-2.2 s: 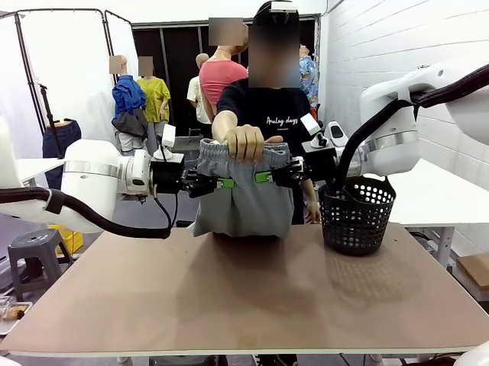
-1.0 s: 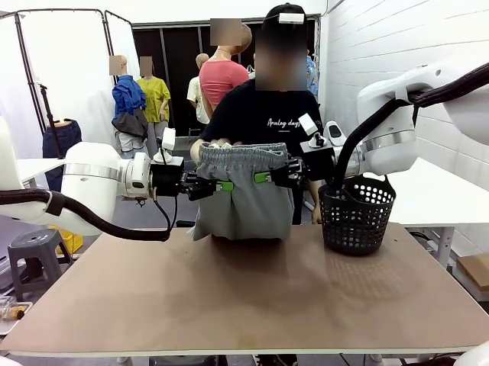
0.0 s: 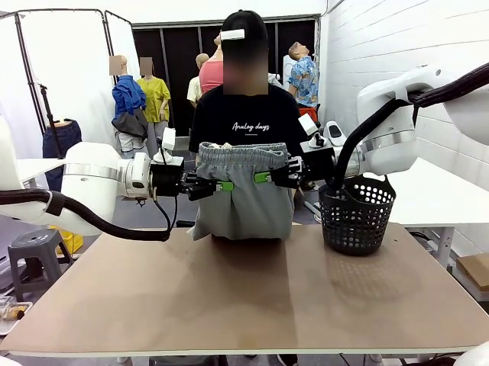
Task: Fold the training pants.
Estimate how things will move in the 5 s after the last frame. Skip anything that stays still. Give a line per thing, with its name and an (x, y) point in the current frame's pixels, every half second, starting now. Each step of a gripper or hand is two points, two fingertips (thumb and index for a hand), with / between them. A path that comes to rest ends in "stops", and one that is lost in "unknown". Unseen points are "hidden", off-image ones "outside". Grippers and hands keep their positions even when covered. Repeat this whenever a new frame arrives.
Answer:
gray training pants: (243, 192) (243, 191) (244, 191) (244, 191) (244, 194) (244, 197) (244, 201) stops

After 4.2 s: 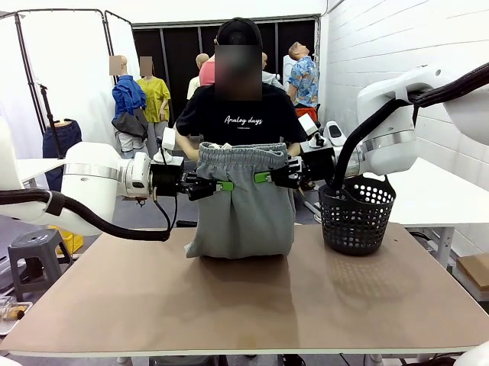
gray training pants: (244, 201) (244, 201) (244, 201) (244, 202) (244, 206) (244, 208) (244, 209) stops
hand on the left: outside outside outside (215, 135)/(221, 142) (210, 136)/(216, 143) (208, 138)/(213, 143) (206, 140)/(209, 143) (222, 133)/(257, 137) (206, 129)/(234, 142) (193, 130)/(204, 158) (230, 142)/(226, 164)
hand on the right: outside outside outside (279, 138)/(274, 142) (274, 137)/(275, 145) (268, 144)/(266, 155) (263, 150)/(258, 165) stops

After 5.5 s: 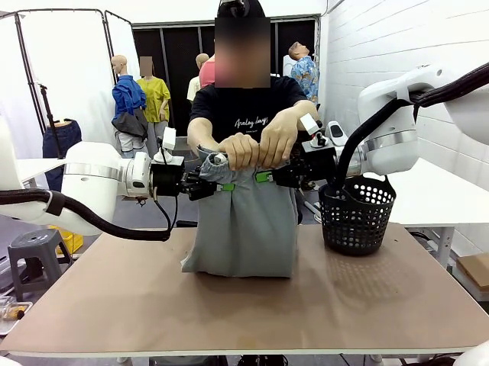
hand on the right: (264, 149)/(260, 164) (288, 104)/(278, 98) outside outside (310, 213)/(314, 217) (306, 215)/(311, 220) (303, 218)/(307, 223) stops
robot's left gripper: (234, 185)/(234, 184) (234, 185)/(234, 184) (234, 185)/(234, 184) (234, 185)/(234, 184) (234, 185)/(234, 184) (234, 186)/(234, 184) (232, 191)/(233, 180) (226, 194)/(228, 177) (222, 193)/(223, 176) (209, 192)/(207, 175) (208, 187)/(203, 171)
robot's right gripper: (255, 177)/(256, 178) (255, 177)/(255, 178) (255, 177)/(255, 178) (255, 177)/(255, 178) (255, 177)/(255, 178) (255, 176)/(255, 179) (256, 173)/(259, 184) (264, 171)/(267, 187) (267, 171)/(269, 186) (281, 169)/(277, 184) (283, 167)/(277, 181)

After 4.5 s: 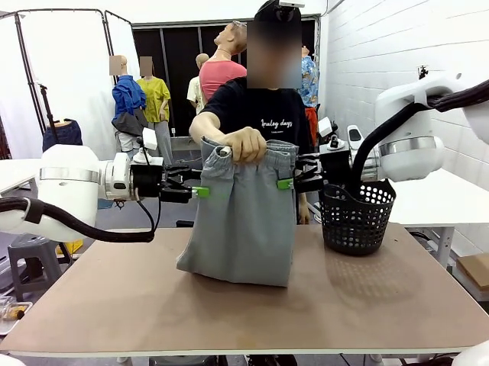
hand on the left: (264, 148)/(258, 161) (265, 148)/(259, 161) (267, 148)/(260, 161) (266, 147)/(259, 161) (262, 145)/(255, 158) (261, 145)/(254, 157) (262, 145)/(255, 157) (264, 145)/(260, 158) (269, 141)/(268, 152) (279, 130)/(283, 134) (288, 122)/(295, 123)
hand on the right: (301, 220)/(306, 225) (302, 220)/(307, 225) (304, 220)/(309, 225) (305, 220)/(310, 225) (306, 220)/(311, 225) (307, 220)/(311, 225) (307, 220)/(312, 225) (307, 220)/(312, 225) (308, 221)/(313, 225) stops
robot's left gripper: (209, 192)/(207, 175) (208, 187)/(203, 171) (211, 187)/(206, 171) (212, 197)/(212, 181) (221, 198)/(223, 184) (227, 198)/(228, 184) (240, 192)/(238, 182) (241, 185)/(240, 181) (240, 184)/(240, 183) stops
robot's right gripper: (281, 169)/(277, 184) (283, 167)/(277, 181) (280, 170)/(276, 185) (275, 181)/(277, 196) (261, 182)/(265, 198) (250, 176)/(254, 190) (248, 179)/(251, 190) (247, 184)/(248, 187) (250, 187)/(250, 189) stops

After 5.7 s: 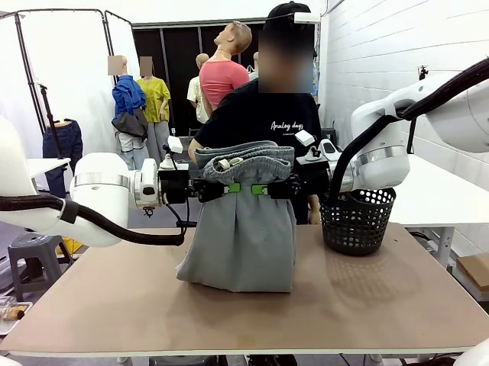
gray training pants: (242, 219) (242, 219) (242, 219) (242, 219) (242, 219) (242, 219) (242, 219) (241, 218) (241, 205) (241, 195) (242, 193)
black perforated basket: (357, 214) (357, 214) (357, 214) (357, 214) (357, 214) (357, 214) (357, 214) (355, 210) (356, 186) (376, 172) (395, 171)
hand on the left: outside outside outside outside outside outside (303, 197)/(310, 202) (324, 196)/(331, 206) (349, 173)/(355, 181) (375, 155)/(387, 164) (396, 152)/(411, 160)
hand on the right: (311, 222)/(316, 226) (311, 222)/(316, 227) (306, 221)/(310, 226) outside (305, 220)/(308, 225) outside outside (336, 191)/(348, 194) outside (365, 143)/(375, 148) (375, 144)/(384, 149)
robot's left gripper: (240, 186)/(239, 185) (240, 186)/(239, 185) (240, 186)/(239, 185) (240, 186)/(239, 185) (240, 186)/(239, 185) (240, 186)/(239, 185) (240, 186)/(239, 185) (239, 186)/(238, 185) (239, 166)/(238, 165) (244, 137)/(244, 136) (244, 141)/(243, 141)
robot's right gripper: (250, 188)/(250, 190) (250, 188)/(250, 190) (250, 188)/(250, 190) (250, 188)/(250, 190) (250, 188)/(250, 190) (250, 188)/(250, 190) (250, 188)/(250, 190) (250, 188)/(250, 190) (246, 170)/(246, 171) (246, 141)/(246, 143) (247, 147)/(247, 148)

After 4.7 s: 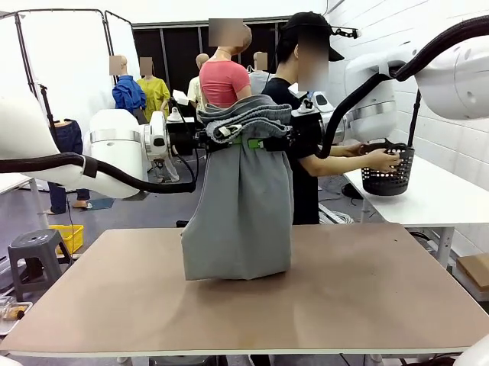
gray training pants: (241, 191) (242, 194) (245, 181) (248, 167) (247, 175) (246, 189) (244, 203) (244, 218) (244, 220) (244, 233) (244, 245)
black perforated basket: (387, 169) (400, 172) stops
hand on the left: (386, 149)/(401, 159) (403, 153)/(417, 160) outside outside outside outside outside outside outside outside outside
hand on the right: (365, 143)/(375, 148) (381, 144)/(390, 149) outside outside outside outside outside outside outside outside outside
robot's left gripper: (244, 137)/(243, 136) (243, 142)/(243, 142) (243, 140)/(243, 140) (248, 119)/(248, 118) (249, 131)/(248, 130) (245, 147)/(245, 146) (239, 174)/(239, 174) (237, 194)/(237, 194) (237, 197)/(237, 198) (240, 221)/(239, 222) (242, 226)/(241, 228)
robot's right gripper: (247, 143)/(247, 144) (247, 147)/(248, 148) (248, 142)/(248, 143) (249, 120)/(249, 120) (251, 132)/(251, 133) (250, 149)/(250, 150) (250, 176)/(250, 176) (248, 196)/(248, 196) (249, 198)/(249, 198) (252, 221)/(252, 220) (253, 226)/(253, 225)

